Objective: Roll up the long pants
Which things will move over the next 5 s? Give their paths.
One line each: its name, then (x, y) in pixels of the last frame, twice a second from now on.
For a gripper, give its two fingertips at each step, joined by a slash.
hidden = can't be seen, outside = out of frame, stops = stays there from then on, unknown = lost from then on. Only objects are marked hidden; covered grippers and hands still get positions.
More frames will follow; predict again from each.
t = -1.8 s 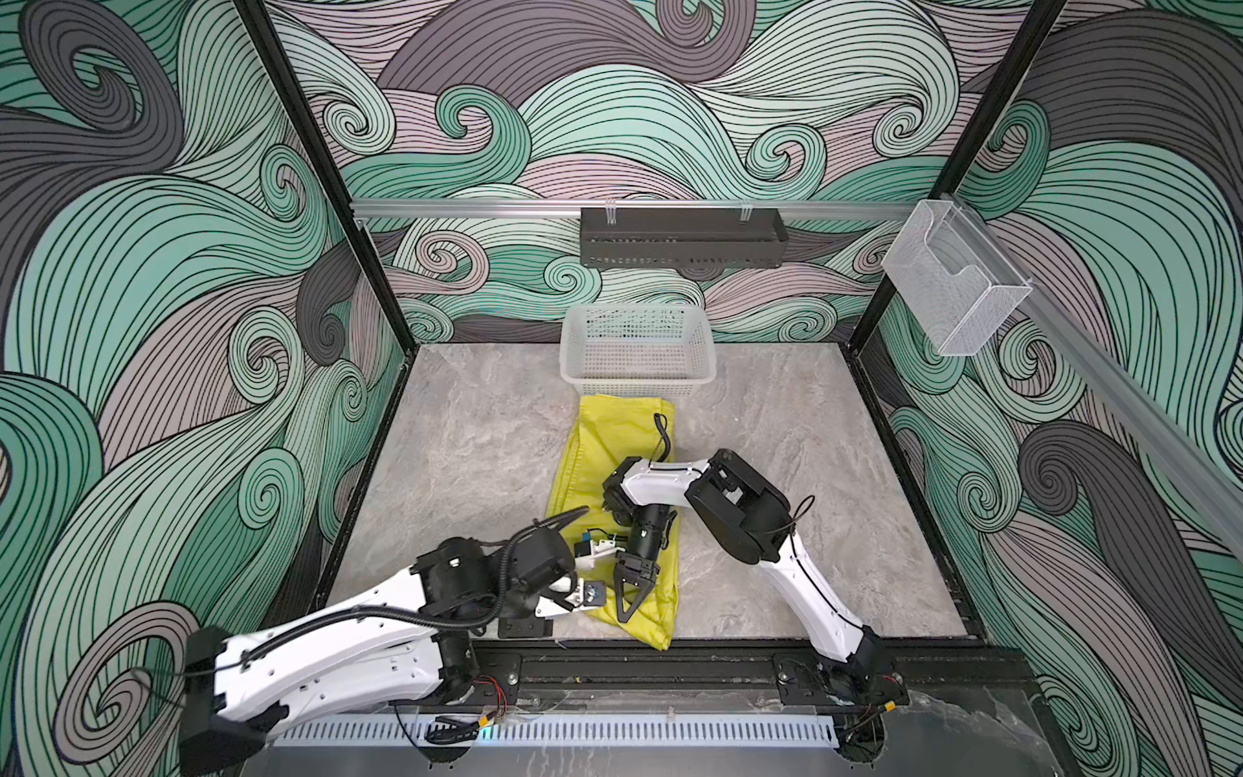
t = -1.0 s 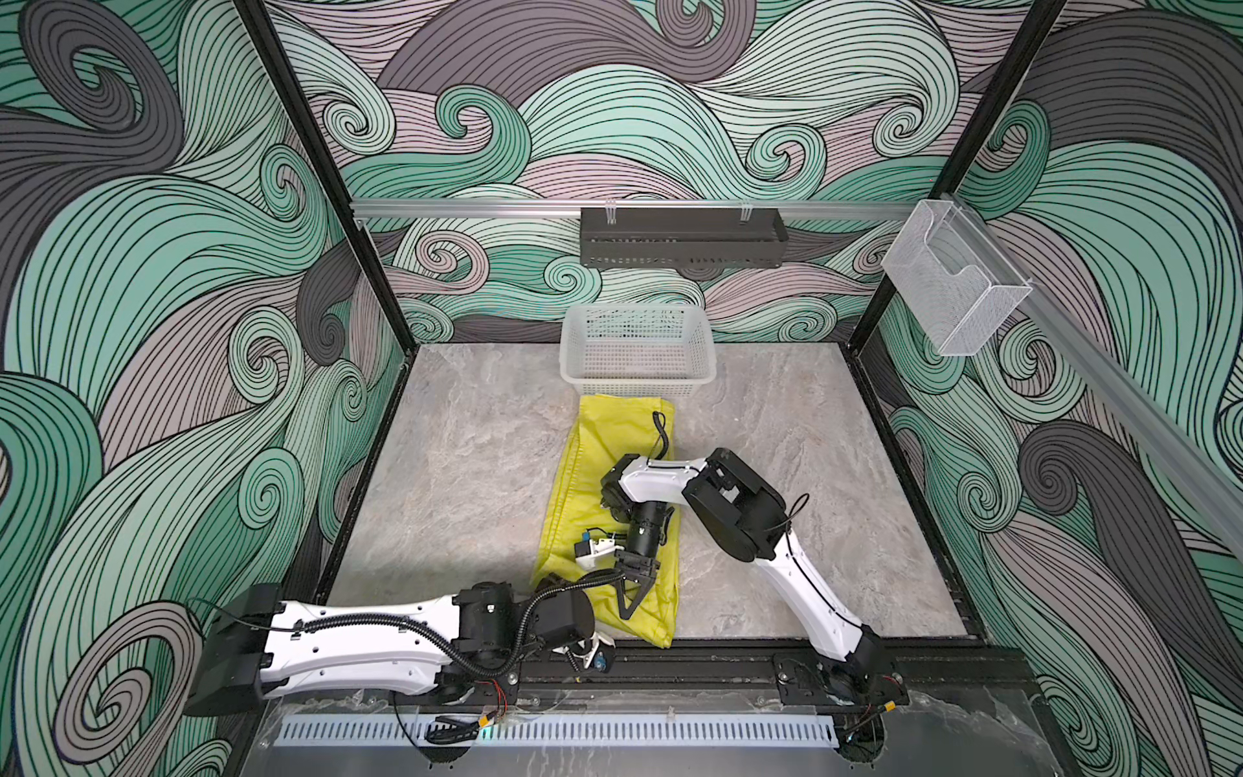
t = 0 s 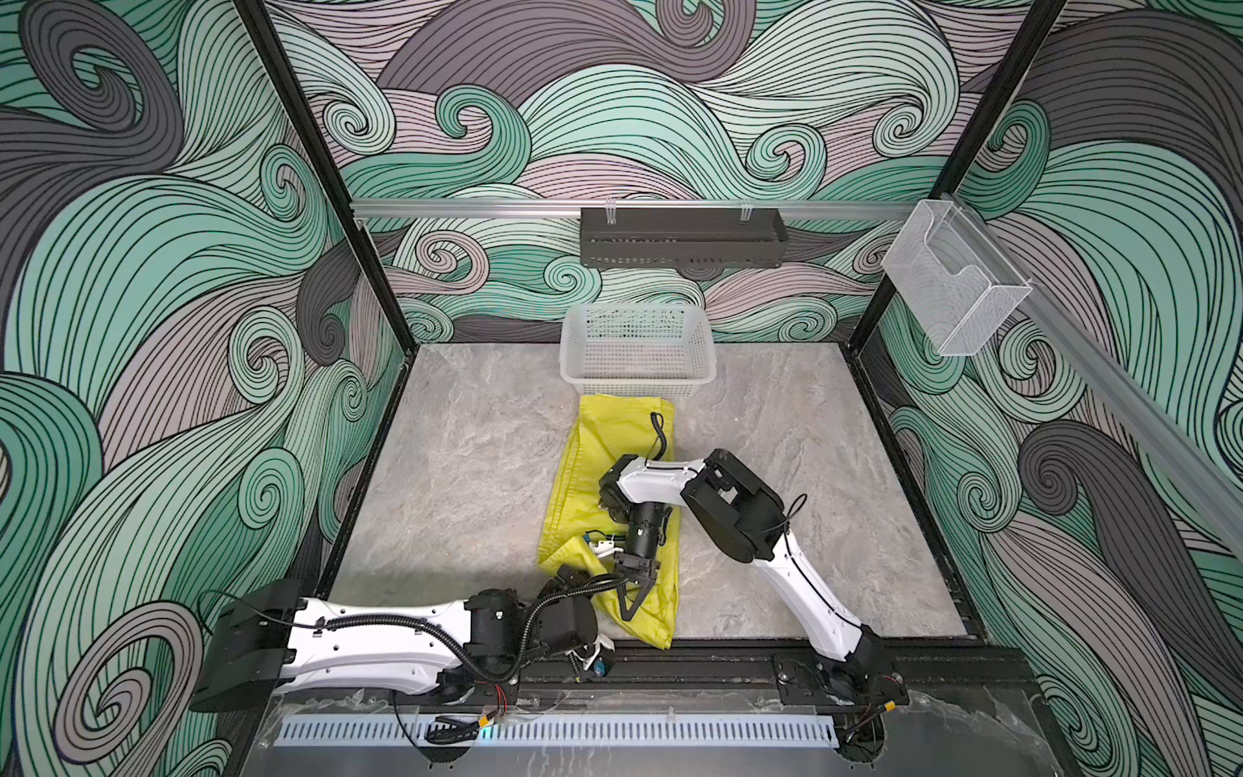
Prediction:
yellow long pants: (614, 515) (612, 513) (612, 511) (612, 509) (612, 509) (612, 509) (612, 504) (612, 499) stops
robot's left gripper: (586, 572)/(559, 614) (582, 541)/(557, 584) (580, 553)/(556, 599) (580, 565)/(553, 609) (589, 552)/(565, 595) (589, 563)/(564, 608) (583, 558)/(565, 609) (592, 539)/(587, 575) (589, 568)/(589, 573) (594, 578)/(595, 583) (606, 560)/(606, 562)
robot's right gripper: (627, 620)/(628, 620) (634, 616)/(634, 616) (639, 597)/(640, 597) (639, 595)/(639, 594) (634, 594)/(634, 592) (634, 593)/(635, 592) (632, 587)/(633, 586) (635, 570)/(635, 569) (641, 542)/(644, 536) (675, 481)/(696, 445) (681, 572)/(689, 509)

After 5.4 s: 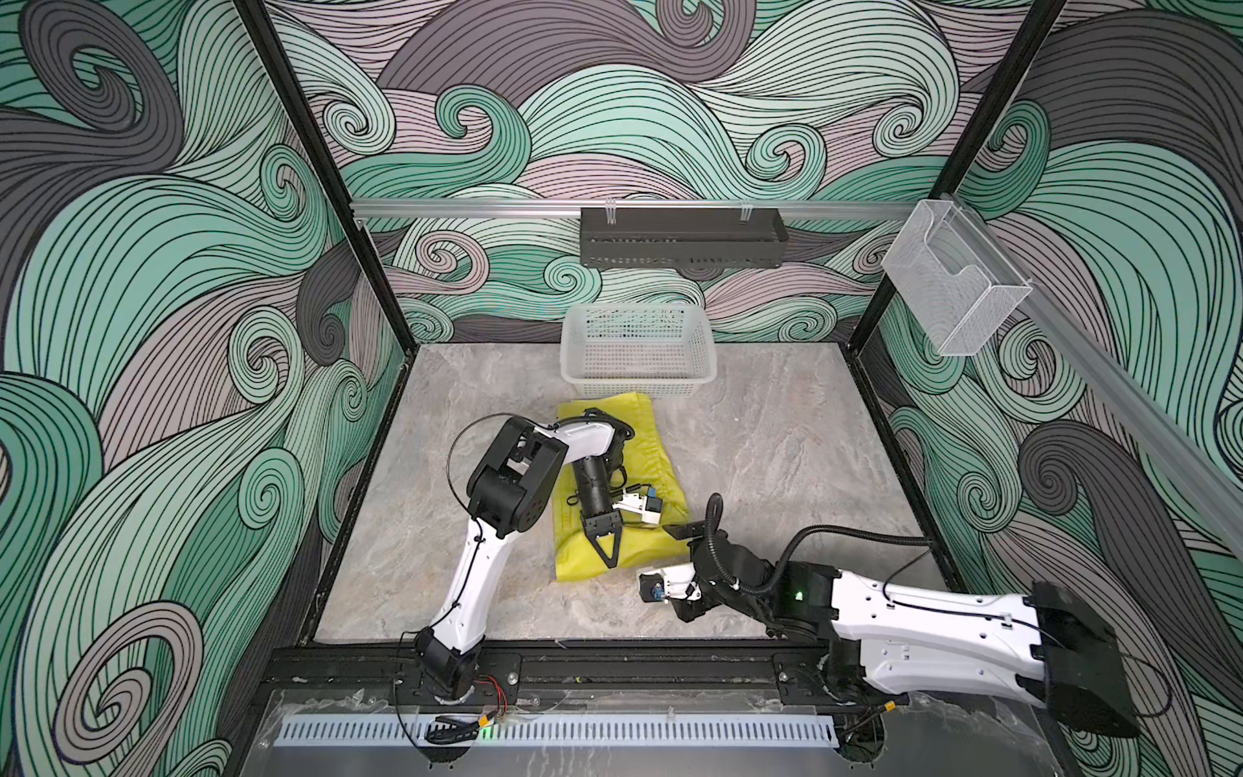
yellow long pants: (618, 490) (616, 489) (615, 488) (614, 488) (613, 495) (614, 499) (613, 498) (612, 497) (610, 495) (600, 501) (604, 512)
robot's left gripper: (612, 566)/(613, 567) (618, 564)/(618, 565) (600, 557)/(606, 568) (537, 482)/(560, 521) (568, 519)/(568, 580) (586, 551)/(576, 608) (593, 523)/(596, 574) (594, 557)/(595, 563) (596, 557)/(597, 564) (587, 553)/(589, 559) (600, 575)/(602, 579)
robot's right gripper: (666, 583)/(664, 528) (641, 569)/(635, 522) (625, 551)/(625, 545) (624, 559)/(623, 554) (624, 577)/(624, 575) (625, 574)/(625, 573) (619, 571)/(620, 571) (619, 573)/(620, 571) (668, 498)/(679, 469) (665, 556)/(666, 501) (655, 573)/(647, 517)

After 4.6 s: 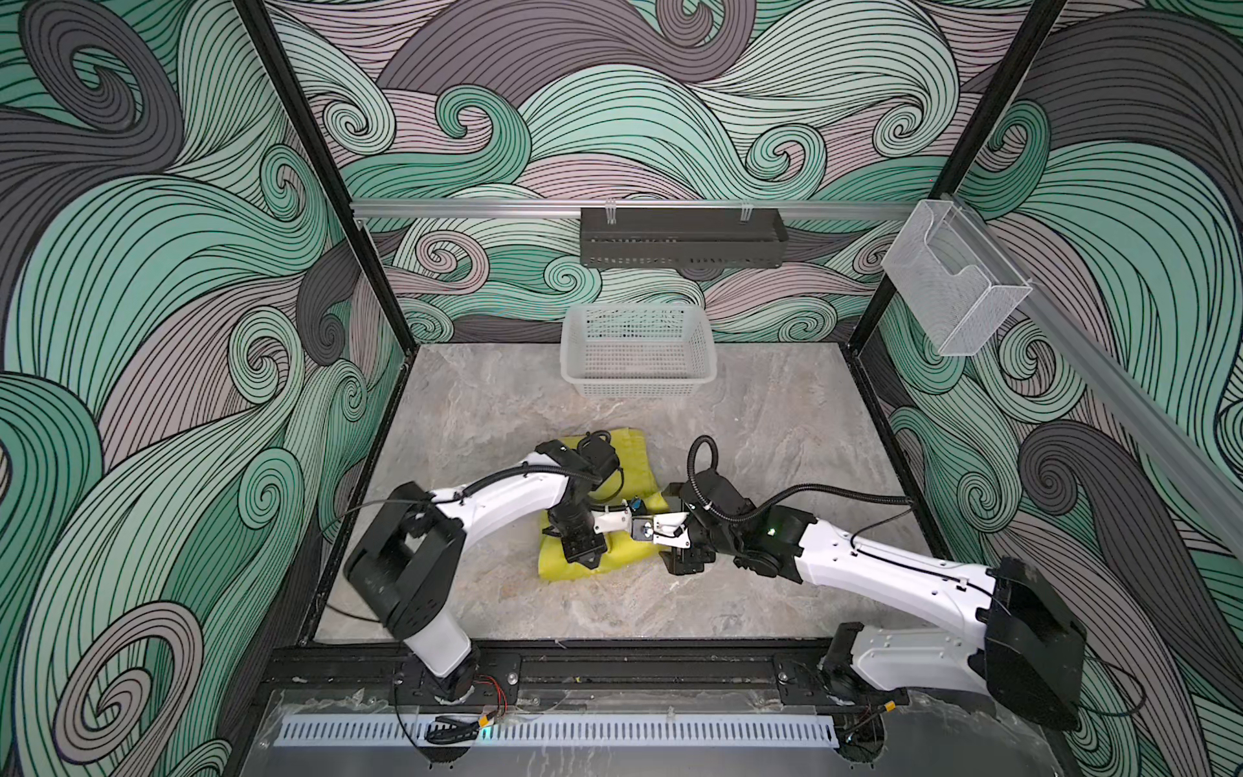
yellow long pants: (602, 503) (604, 515) (603, 513) (603, 509) (602, 506) (597, 513) (592, 538) (588, 558) (601, 539) (617, 522) (623, 524)
robot's left gripper: (592, 561)/(594, 566) (600, 573)/(601, 577) (599, 569)/(601, 573) (598, 567)/(600, 571) (594, 558)/(596, 561) (581, 540)/(590, 559) (526, 488)/(555, 528) (526, 519)/(546, 578) (541, 516)/(547, 581) (574, 531)/(572, 591) (590, 534)/(587, 590)
robot's right gripper: (661, 551)/(661, 496) (655, 583)/(645, 526) (656, 599)/(642, 547) (635, 572)/(628, 523) (622, 560)/(618, 522) (617, 566)/(615, 559) (611, 581)/(610, 574) (607, 603)/(607, 600) (604, 578)/(605, 577) (617, 565)/(618, 565) (619, 568)/(620, 567)

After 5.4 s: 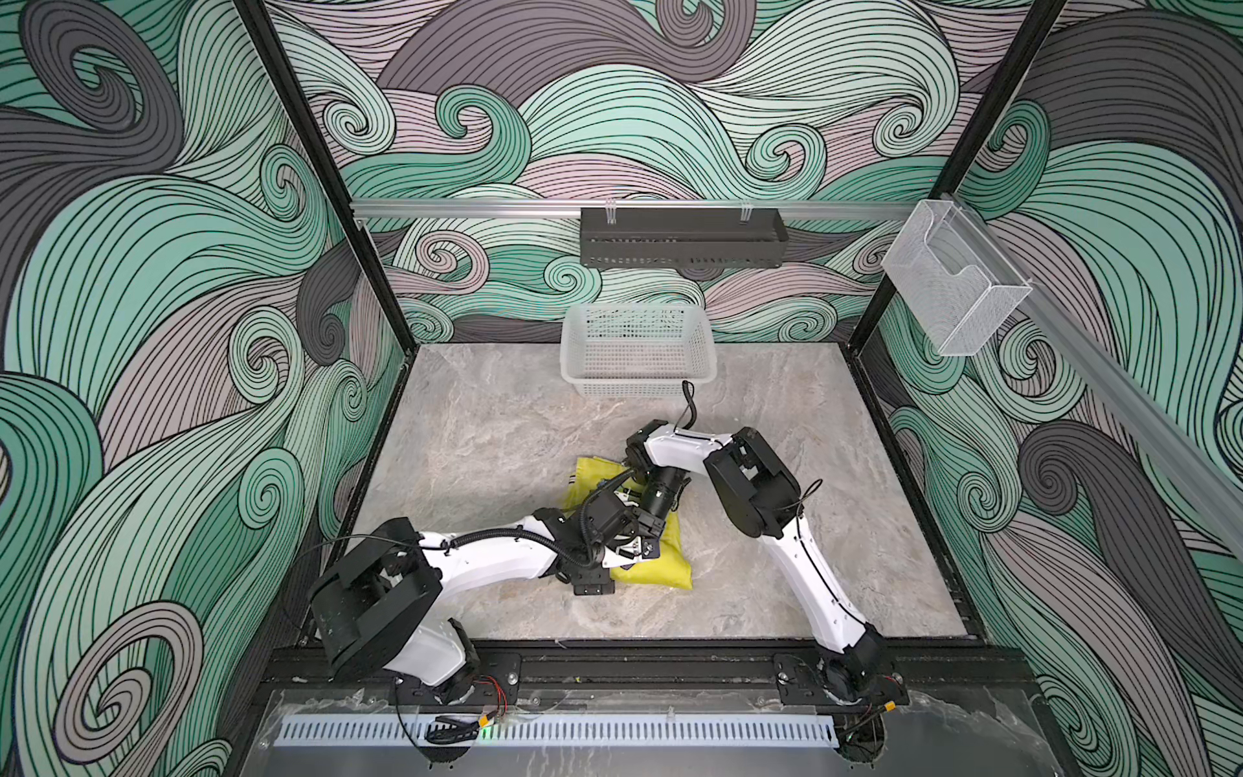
yellow long pants: (627, 524) (629, 524) (629, 527) (627, 531) (626, 534) (623, 536) (617, 537) (608, 536) (604, 534) (615, 551) (629, 562)
robot's left gripper: (602, 531)/(604, 579) (609, 551)/(610, 565) (604, 554)/(604, 569) (617, 548)/(617, 557) (621, 564)/(621, 571) (622, 566)/(622, 571) (614, 573)/(615, 579) (581, 513)/(594, 552) (528, 464)/(551, 512) (572, 523)/(568, 583) (590, 540)/(586, 596)
robot's right gripper: (625, 569)/(625, 569) (634, 562)/(635, 560) (684, 482)/(700, 458) (687, 554)/(697, 496) (666, 588)/(663, 528) (657, 579)/(654, 526) (642, 562)/(640, 548) (628, 572)/(627, 556) (627, 570)/(625, 558) (632, 587)/(631, 582) (636, 586)/(636, 584)

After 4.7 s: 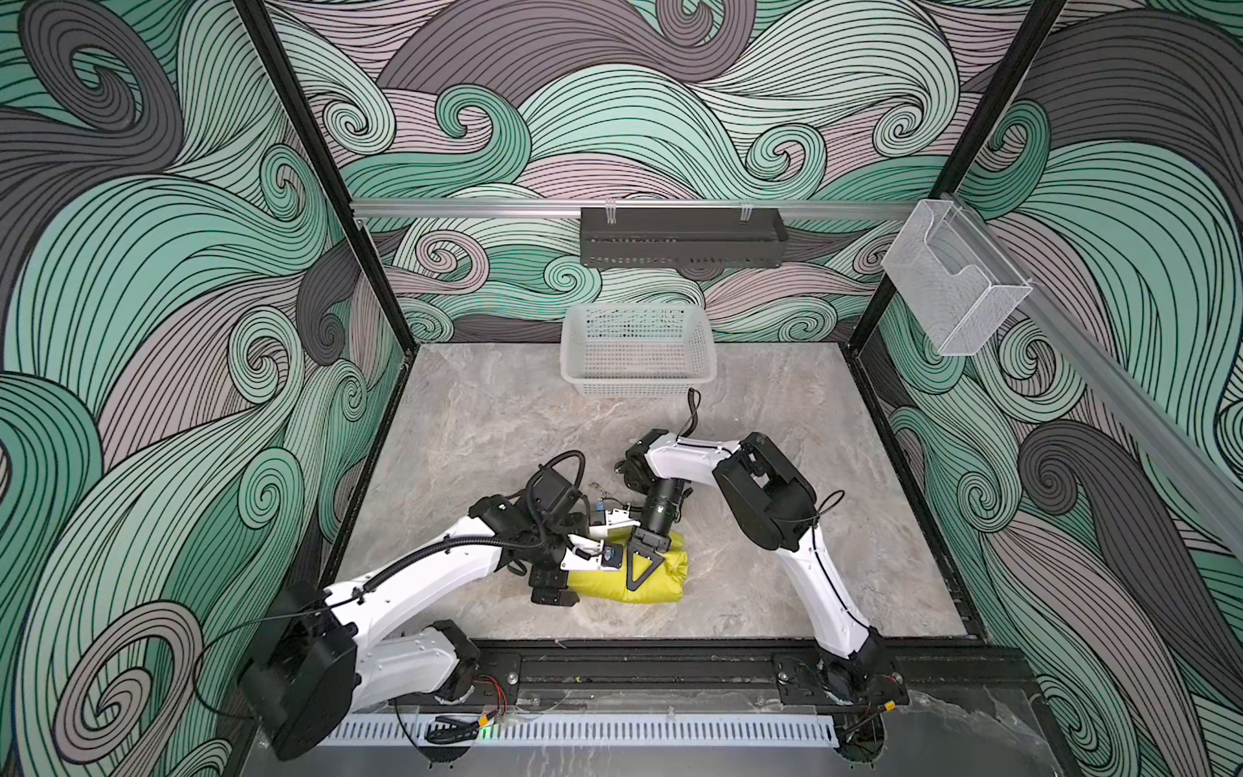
yellow long pants: (623, 563) (633, 561) (633, 558) (632, 546) (626, 497) (620, 449) (617, 406) (623, 388) (629, 370) stops
robot's left gripper: (586, 542)/(577, 599) (595, 542)/(591, 597) (598, 539)/(591, 594) (613, 550)/(611, 570) (613, 545)/(611, 567) (615, 492)/(614, 515) (607, 377)/(612, 397) (639, 316)/(643, 333) (614, 334)/(617, 349) (630, 345)/(635, 373) (621, 348)/(630, 386)
robot's right gripper: (635, 590)/(635, 586) (639, 582)/(640, 581) (635, 581)/(635, 580) (641, 578)/(641, 577) (679, 457)/(676, 449) (700, 459)/(700, 467) (730, 429)/(729, 444) (724, 434)/(723, 453) stops

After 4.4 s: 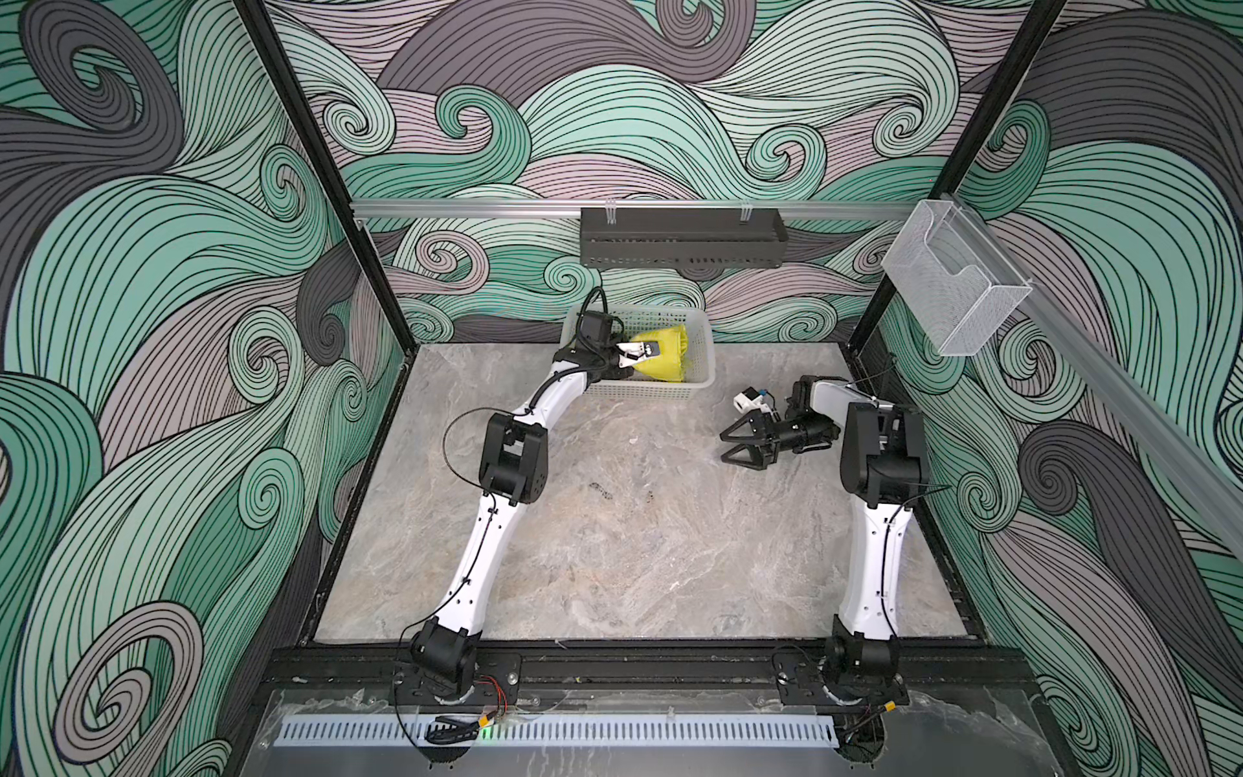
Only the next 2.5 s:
robot's left gripper: (630, 343)/(634, 364) (625, 347)/(631, 385) (572, 282)/(598, 314) (463, 413)/(505, 420) (478, 454)/(516, 454) (463, 440)/(507, 439)
robot's right gripper: (721, 438)/(722, 458) (721, 439)/(722, 459) (721, 437)/(722, 457) (738, 422)/(739, 438) (781, 353)/(817, 354) (786, 461)/(832, 465)

